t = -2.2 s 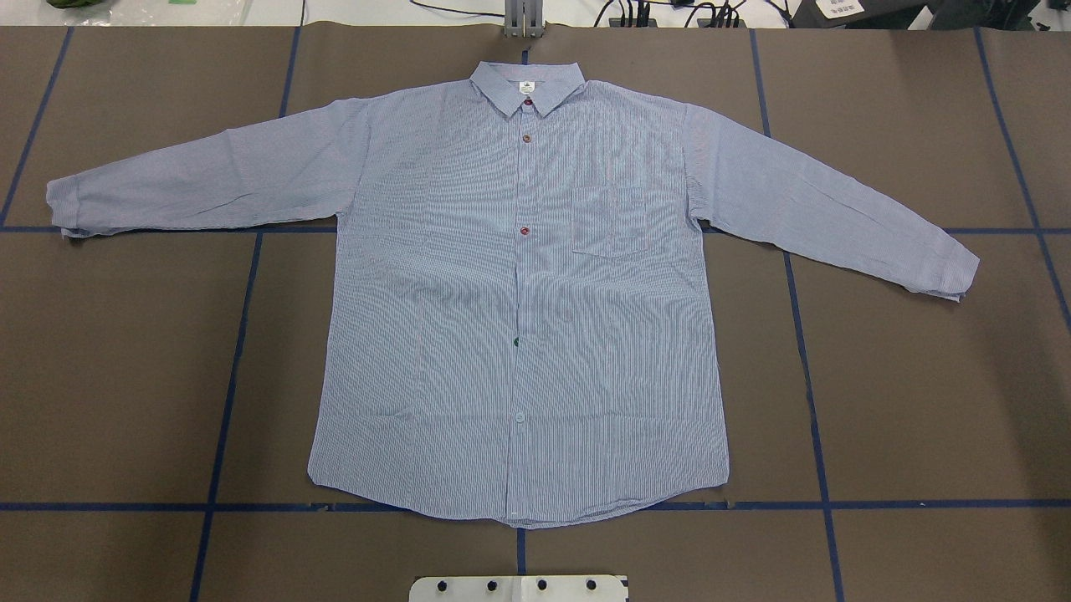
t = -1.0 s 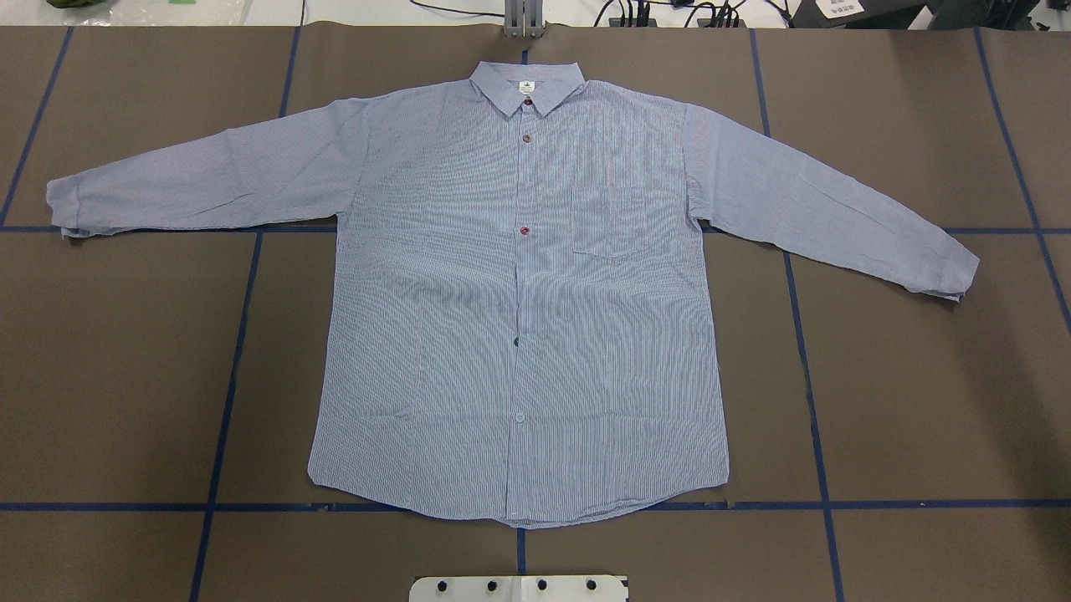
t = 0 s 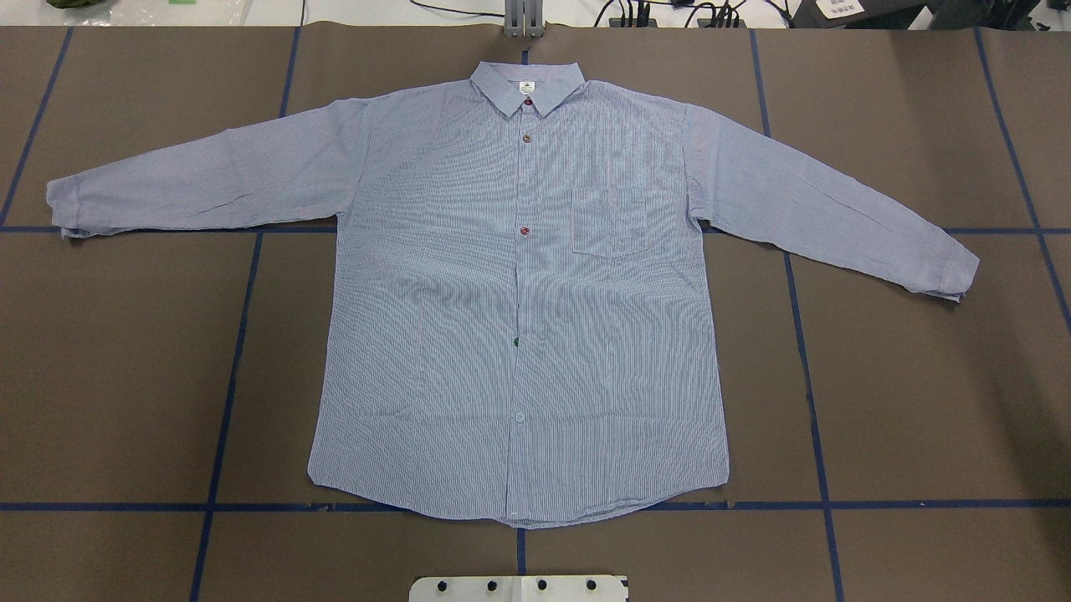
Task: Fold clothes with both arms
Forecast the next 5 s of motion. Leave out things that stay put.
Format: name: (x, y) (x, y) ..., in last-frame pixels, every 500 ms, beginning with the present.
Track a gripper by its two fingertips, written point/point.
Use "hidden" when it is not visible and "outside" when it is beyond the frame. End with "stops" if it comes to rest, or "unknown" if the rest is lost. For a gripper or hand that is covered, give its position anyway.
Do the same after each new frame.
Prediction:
light blue striped shirt: (520, 281) (520, 281) (520, 281) (520, 281) (520, 281) (520, 281) (520, 281) (518, 281) (512, 281) (503, 283) (490, 286)
robot's right gripper: outside (1007, 238)/(1067, 245) (962, 263)/(1017, 271) (950, 279)/(992, 284) (948, 286)/(988, 292) (942, 287)/(978, 292) (941, 287)/(956, 290) (936, 266)/(936, 266) (831, 179)/(831, 179) (636, 130)/(636, 130) (490, 135)/(490, 135)

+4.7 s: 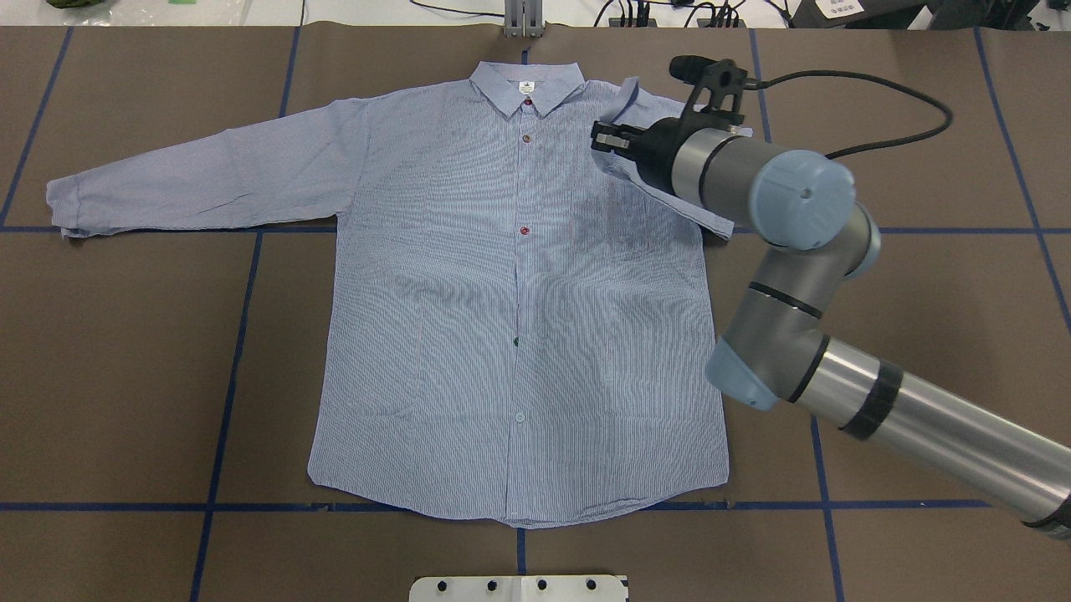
robot's left gripper: outside outside outside outside outside outside outside/(9, 199) (13, 198)/(58, 207) (42, 213)/(76, 216) (55, 222)/(84, 225) (72, 224)/(79, 224)
robot's right gripper: (571, 131)/(571, 131) (454, 137)/(454, 137) (422, 159)/(426, 159) (406, 153)/(458, 157) (487, 123)/(553, 129) (664, 99)/(735, 98) (873, 86)/(941, 76) (1011, 94)/outside (1037, 98)/outside stops

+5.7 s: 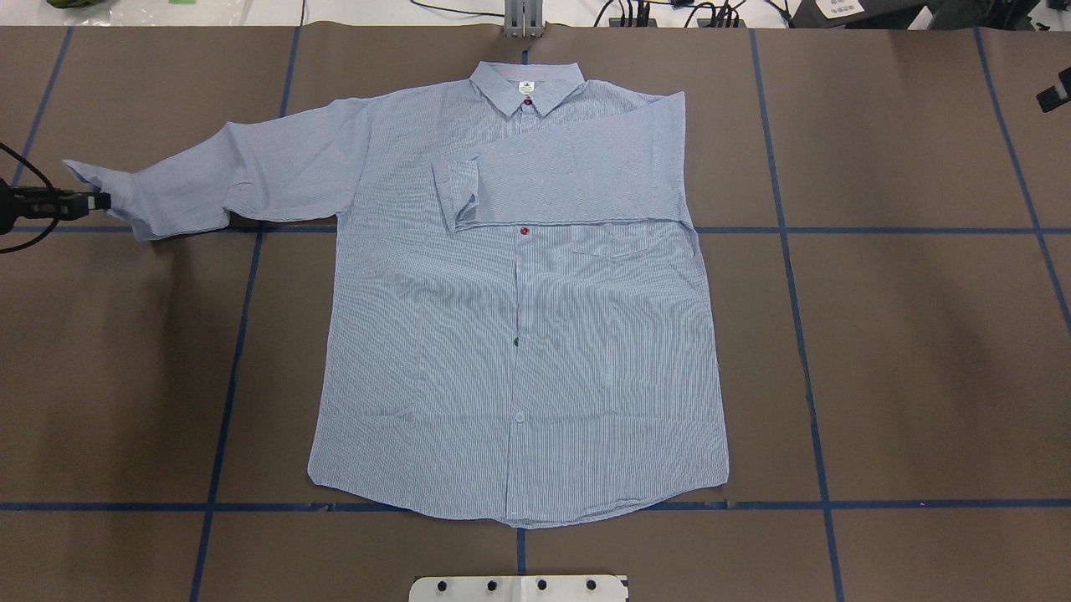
light blue striped shirt: (489, 291) (499, 294) (511, 298) (518, 302) stops
robot's left gripper: (113, 201)/(113, 201) (211, 139)/(211, 139) (372, 143)/(373, 144) (502, 151)/(502, 151) (565, 173)/(566, 173) (585, 211)/(591, 212) (585, 241)/(631, 252) (535, 254)/(594, 277) (425, 276)/(483, 306) (306, 320)/(366, 340) (288, 398)/(350, 402)
robot's right gripper: (1042, 104)/outside (1043, 106)/outside (1045, 110)/outside (1046, 111)/outside (1046, 113)/outside (1047, 115)/outside (1046, 112)/outside (990, 146)/(1058, 140) (887, 232)/(951, 235) (793, 342)/(857, 349) (761, 399)/(826, 406)

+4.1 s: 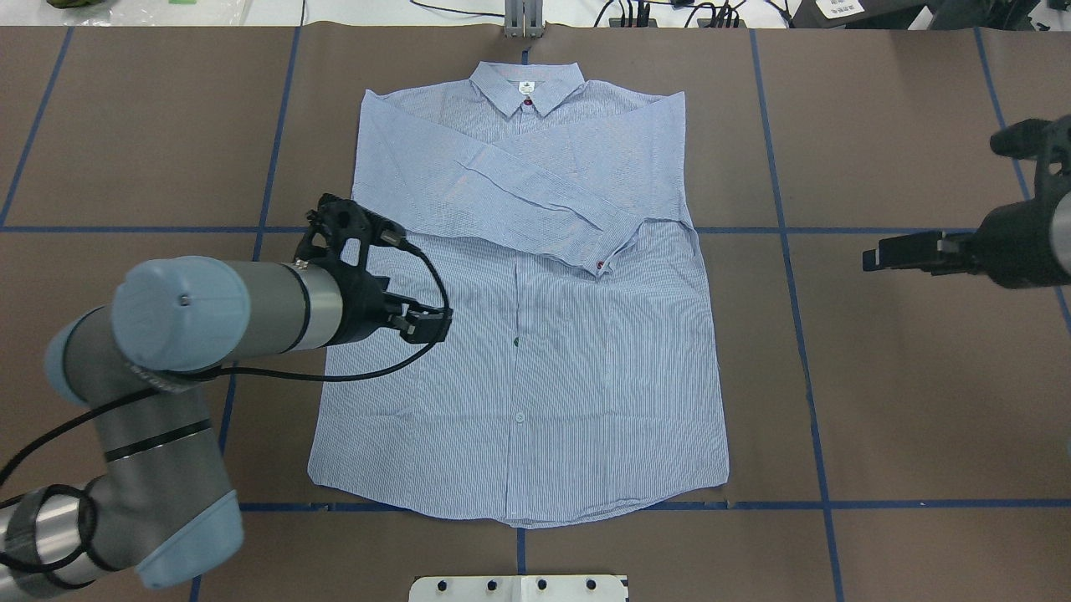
robot's left gripper: (390, 286)/(447, 315) (293, 341)/(355, 353) (288, 416)/(351, 419) (303, 445)/(335, 446) (301, 457)/(332, 459) (300, 466)/(331, 468) (304, 475)/(333, 477) (310, 476)/(336, 478) (314, 477)/(339, 479) (328, 477)/(328, 477) (338, 473)/(339, 473)
robot's right gripper: (860, 266)/(923, 270) (776, 369)/(840, 376) (759, 402)/(825, 409) stops

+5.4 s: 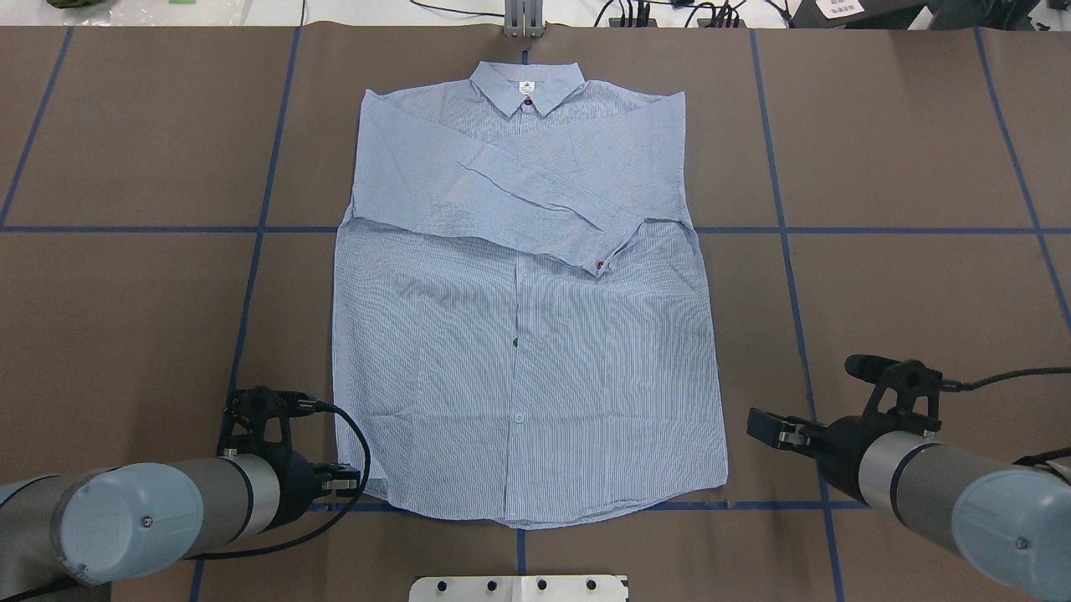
light blue striped shirt: (525, 304) (525, 304) (525, 304) (525, 304) (525, 304) (525, 304) (530, 310) (541, 341) (548, 345) (550, 302) (551, 266)
robot's left gripper: (349, 470)/(349, 470) (355, 462)/(356, 462) (356, 460)/(357, 460) (357, 460)/(358, 461) (357, 459)/(358, 459) (356, 456)/(357, 456) (359, 455)/(360, 455) (338, 472)/(339, 472) (320, 445)/(321, 445) (376, 300)/(377, 300) (372, 188)/(373, 188)
robot's right gripper: (749, 420)/(808, 433) (742, 453)/(770, 459) (704, 460)/(732, 466) (708, 466)/(736, 472) (707, 473)/(736, 479) (715, 476)/(727, 478) (723, 474)/(724, 474) (781, 495)/(782, 496) (781, 451)/(783, 451) (799, 313)/(800, 313) (774, 202)/(776, 202)

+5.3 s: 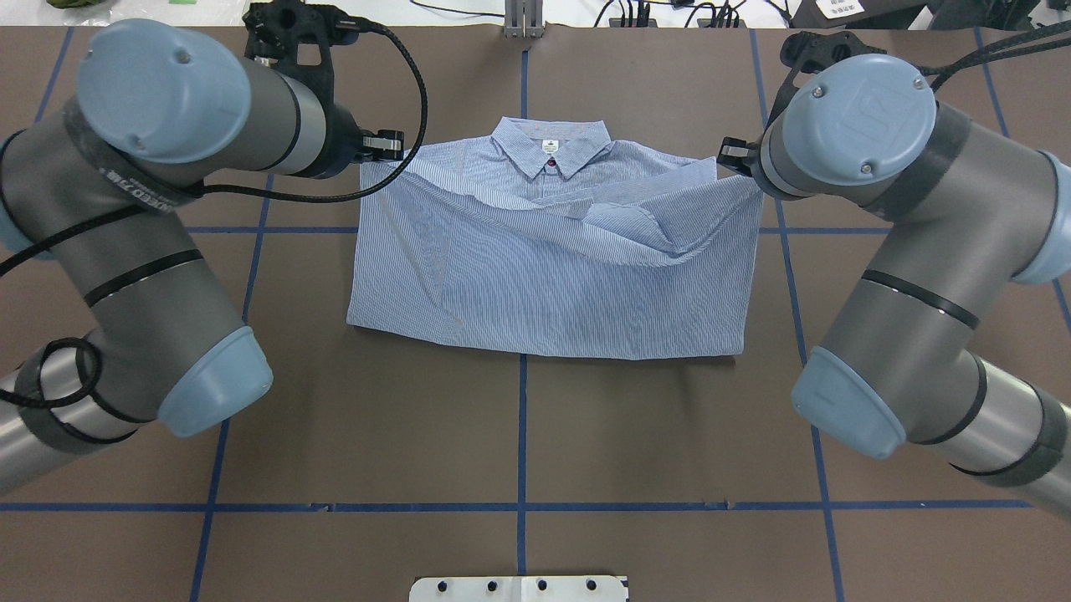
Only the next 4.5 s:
robot's left gripper: (376, 153)/(377, 153) (393, 147)/(394, 147) (399, 155)/(400, 155) (401, 138)/(401, 138) (396, 136)/(396, 136) (372, 125)/(398, 134) (323, 169)/(375, 189) (323, 254)/(375, 271) (347, 292)/(388, 305) (362, 309)/(389, 317)
robot's right gripper: (764, 176)/(765, 176) (736, 156)/(737, 156) (722, 145)/(723, 145) (741, 129)/(743, 130) (746, 136)/(747, 136) (724, 134)/(755, 135) (705, 133)/(768, 134) stops

